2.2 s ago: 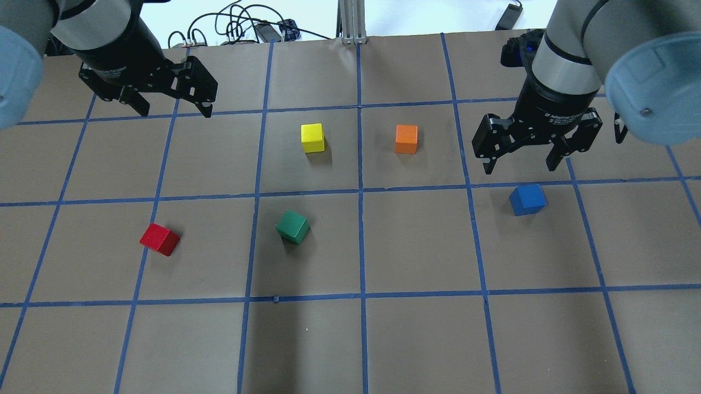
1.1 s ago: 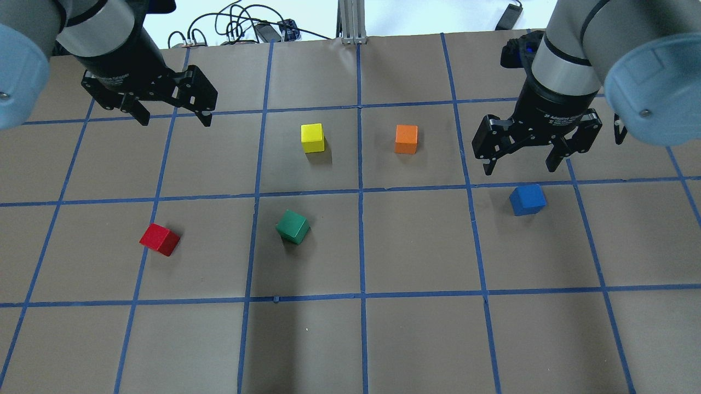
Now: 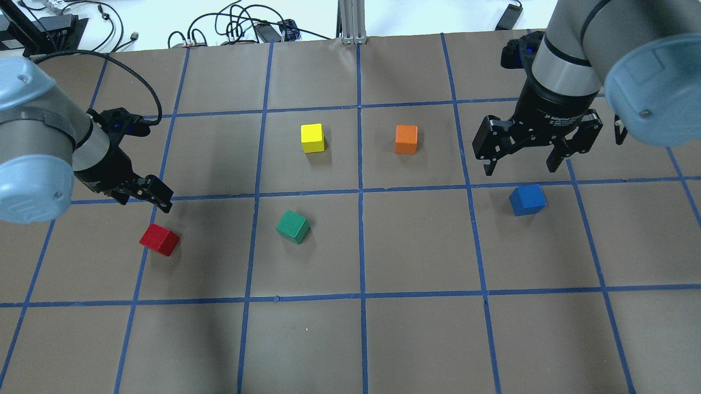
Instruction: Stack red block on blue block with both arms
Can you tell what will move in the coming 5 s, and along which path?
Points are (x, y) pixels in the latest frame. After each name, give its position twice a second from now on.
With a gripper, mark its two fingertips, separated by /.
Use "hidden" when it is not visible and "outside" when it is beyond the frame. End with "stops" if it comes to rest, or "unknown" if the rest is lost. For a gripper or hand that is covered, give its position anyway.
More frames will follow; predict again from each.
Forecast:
red block: (160, 240) (160, 240) (160, 240) (159, 236) (179, 227) (239, 215) (300, 203) (343, 206) (366, 219) (378, 222) (380, 220)
robot's left gripper: (126, 199)/(166, 206) (129, 214)/(165, 224) (139, 232)/(174, 242) (147, 233)/(175, 242) (154, 217)/(175, 224) (200, 192)/(223, 196) (279, 184)/(304, 183) (335, 206)/(360, 205) (356, 218)/(379, 216) (364, 218)/(391, 215) (323, 183)/(365, 177)

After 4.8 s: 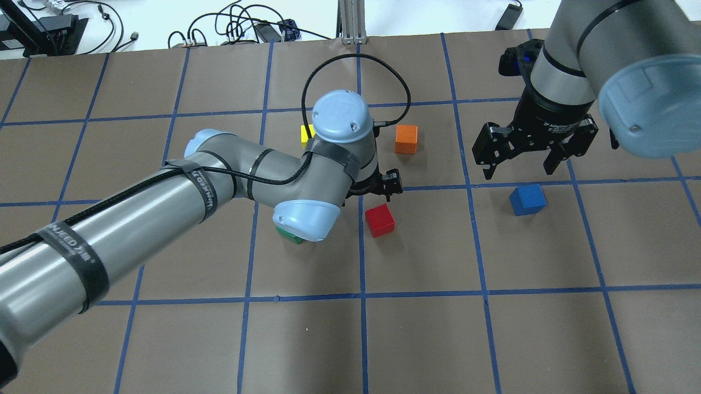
red block: (380, 220) (380, 220) (380, 220) (380, 220) (380, 220) (380, 220) (380, 220) (383, 217) (390, 198) (442, 146) (496, 136)
robot's left gripper: (346, 202)/(385, 198) (277, 157)/(321, 153) (181, 129)/(235, 132) (164, 117)/(220, 119) (154, 119)/(212, 121) stops
robot's right gripper: (488, 174)/(544, 170) (480, 173)/(534, 168) (424, 173)/(471, 163) (379, 189)/(420, 176) (370, 207)/(408, 193) (364, 220)/(401, 207) (363, 222)/(399, 210) (369, 219)/(390, 212) (372, 202)/(394, 195) (425, 146)/(450, 142) (498, 135)/(523, 132)

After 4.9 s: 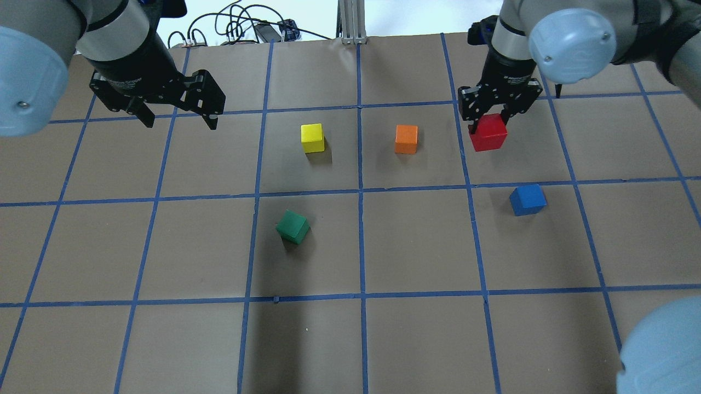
red block: (489, 132) (535, 157) (543, 170) (540, 180) (538, 185) (537, 190) stops
robot's right gripper: (489, 132)/(514, 129) (525, 154)/(550, 152) (528, 168)/(552, 164) (526, 176)/(549, 172) (524, 181)/(548, 178) (522, 187)/(546, 185) (522, 188)/(546, 185) (522, 189)/(546, 186) (517, 188)/(554, 184) (528, 175)/(571, 169) (527, 144)/(576, 140)

